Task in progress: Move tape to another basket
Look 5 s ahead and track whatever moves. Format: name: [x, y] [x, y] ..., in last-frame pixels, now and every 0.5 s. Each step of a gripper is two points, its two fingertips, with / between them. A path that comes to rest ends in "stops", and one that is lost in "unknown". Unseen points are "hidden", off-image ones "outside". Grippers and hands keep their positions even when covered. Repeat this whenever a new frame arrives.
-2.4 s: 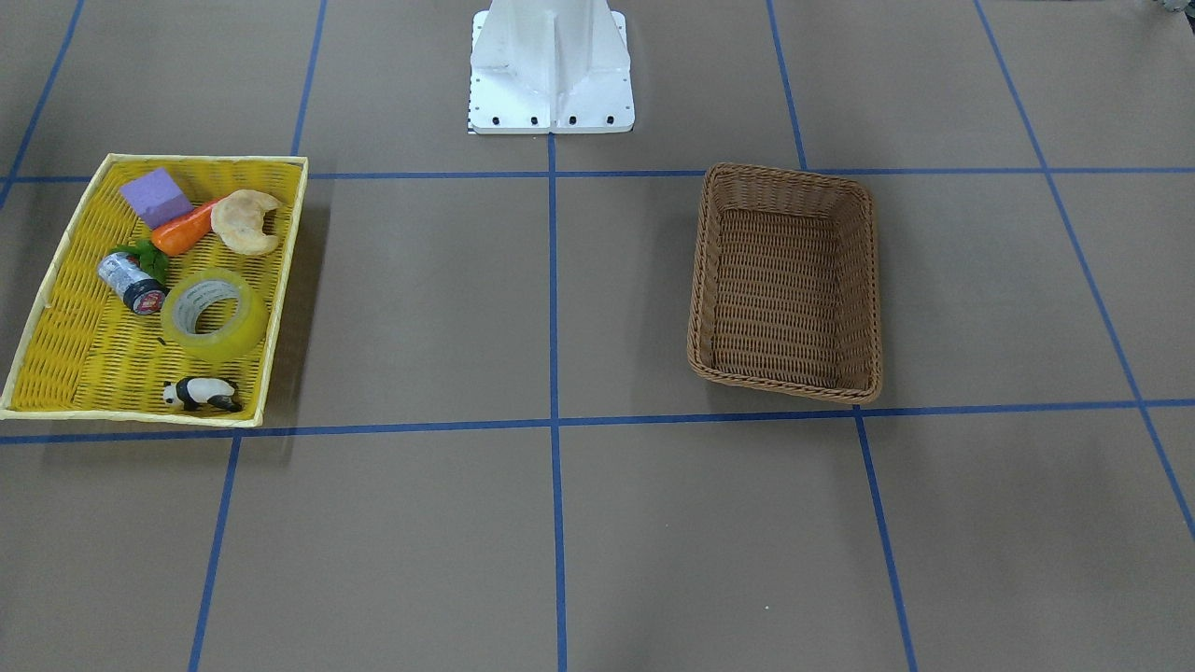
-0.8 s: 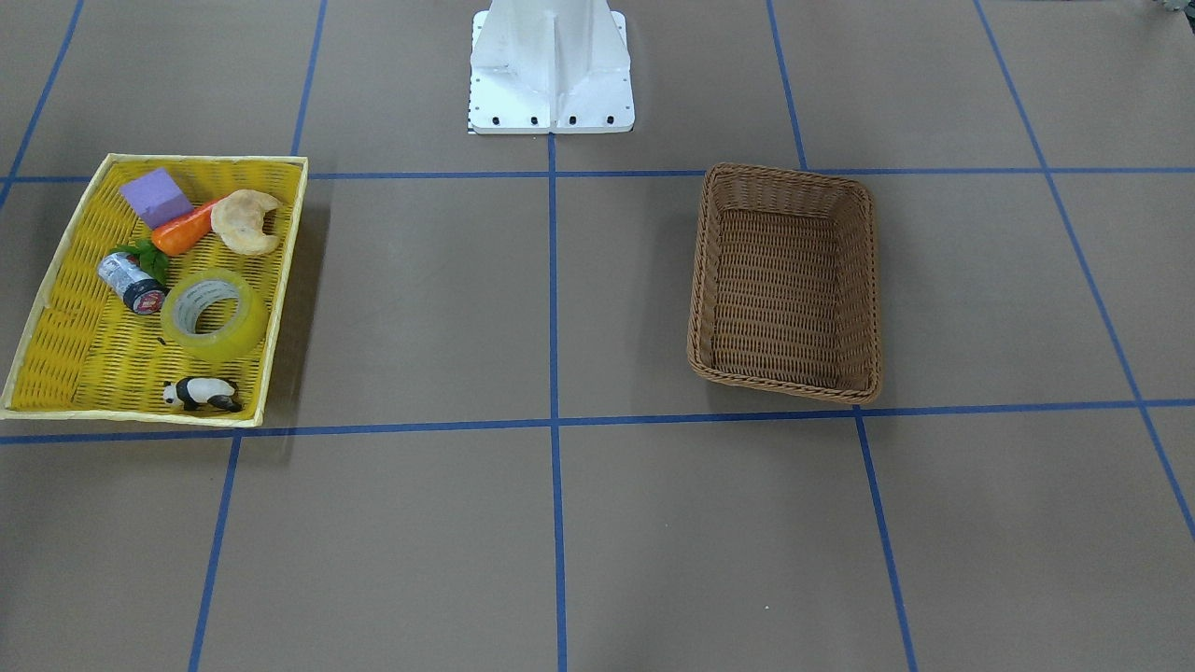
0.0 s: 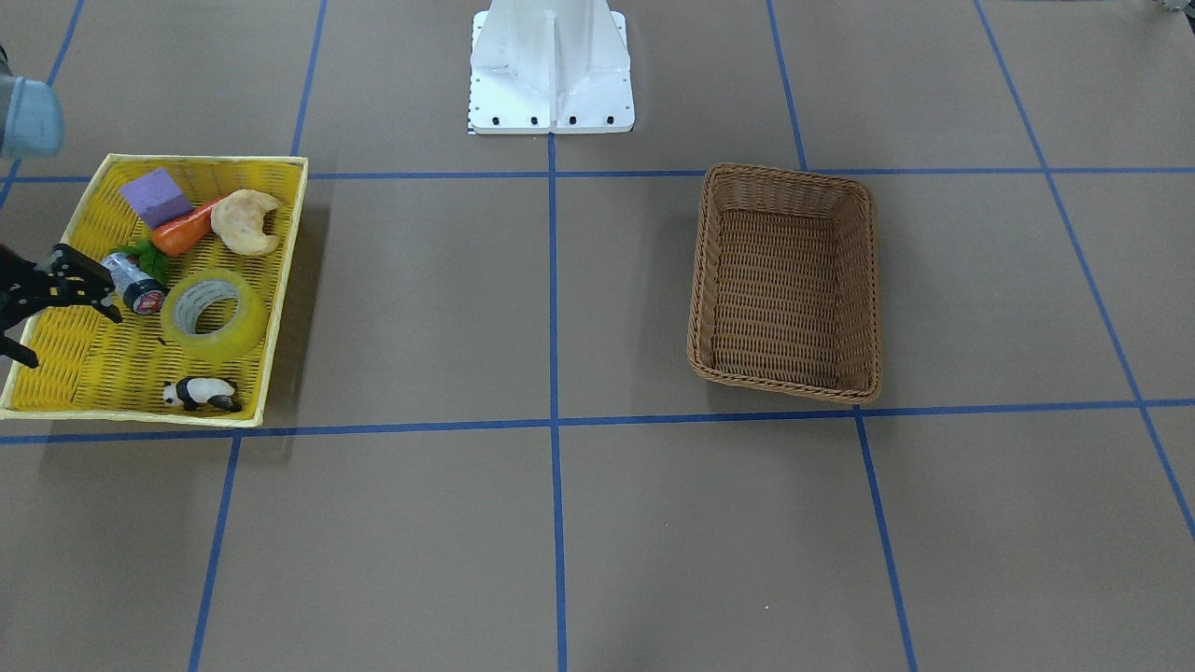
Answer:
yellow tape roll: [213, 314] [213, 314] [219, 312] [220, 314] [170, 338] [121, 363] [126, 382] [244, 393] [370, 377] [498, 359] [592, 336]
panda figurine: [202, 392] [202, 392] [209, 390] [219, 388] [225, 387] [230, 385] [233, 385] hidden hidden hidden [233, 385]
robot's left gripper: outside outside outside outside outside outside outside outside [1110, 406]/[1021, 356] [854, 357]/[787, 295] [755, 322]/[695, 253]
robot's right gripper: [125, 319]/[51, 361] [192, 306]/[128, 343] [224, 306]/[163, 339] [218, 326]/[199, 337] [161, 339]/[144, 348] [52, 371]/[30, 380] [90, 403]/[67, 412] [263, 416]/[241, 423] [400, 414]/[380, 422] [514, 383]/[495, 392] [564, 357]/[545, 368]

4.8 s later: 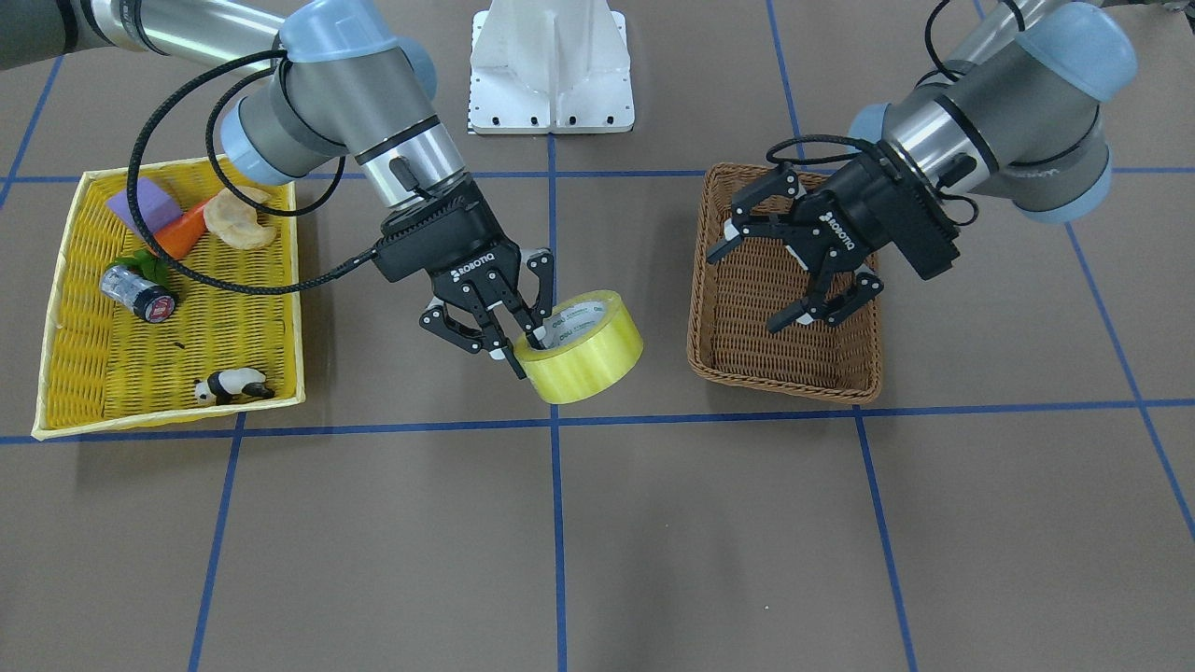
yellow tape roll: [579, 347] [616, 315] [646, 289] [656, 276] [662, 277] [668, 278] [688, 276] [735, 268] [780, 262] [796, 275] [799, 284]
robot's left gripper: [783, 333]/[721, 266] [732, 313]/[673, 242] [726, 311]/[667, 240] [712, 305]/[657, 238] [684, 293]/[653, 254] [693, 299]/[661, 261] [720, 292]/[689, 261] [762, 281]/[739, 262] [817, 272]/[798, 256] [835, 284]/[818, 270] [840, 287]/[821, 271]
robot's right gripper: [546, 368]/[527, 378] [594, 335]/[575, 346] [622, 304]/[604, 316] [629, 298]/[611, 310] [624, 274]/[579, 305] [581, 258]/[508, 307] [400, 371]/[313, 392] [147, 399]/[44, 422] outside outside outside

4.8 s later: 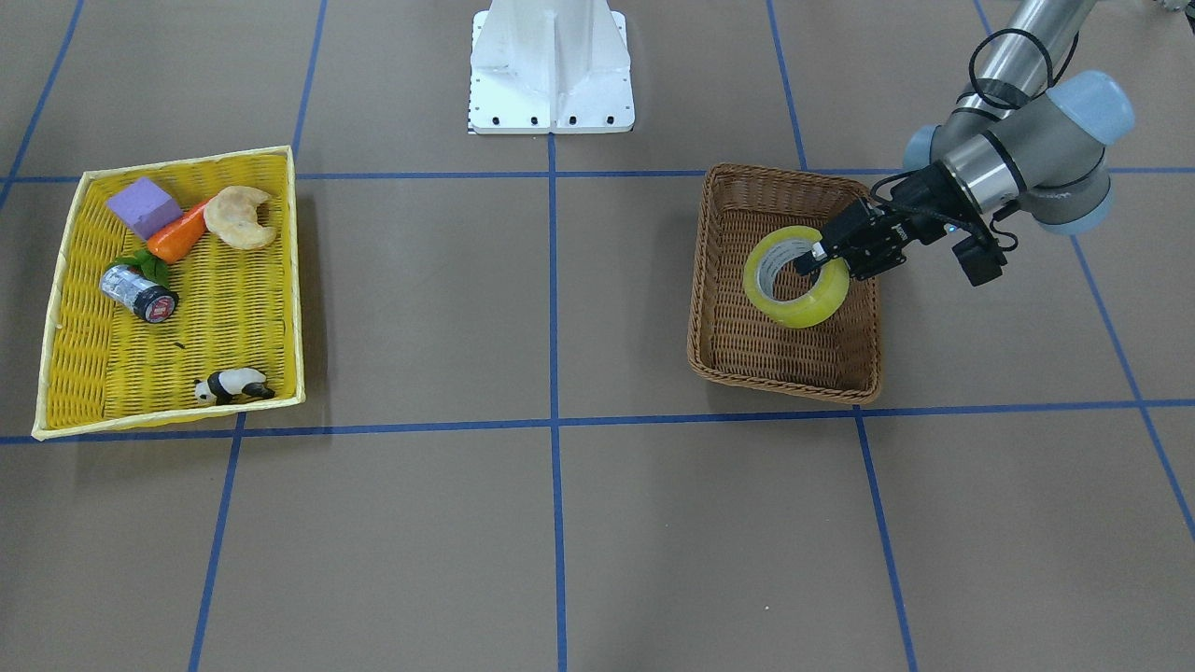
yellow tape roll: [795, 276] [805, 298] [810, 308] [805, 294] [807, 299] stops
robot's left gripper: [836, 286]/[818, 271] [858, 287]/[836, 268] [896, 289]/[860, 257] [992, 324]/[947, 288] [1175, 375]/[1094, 340] outside outside outside outside stops

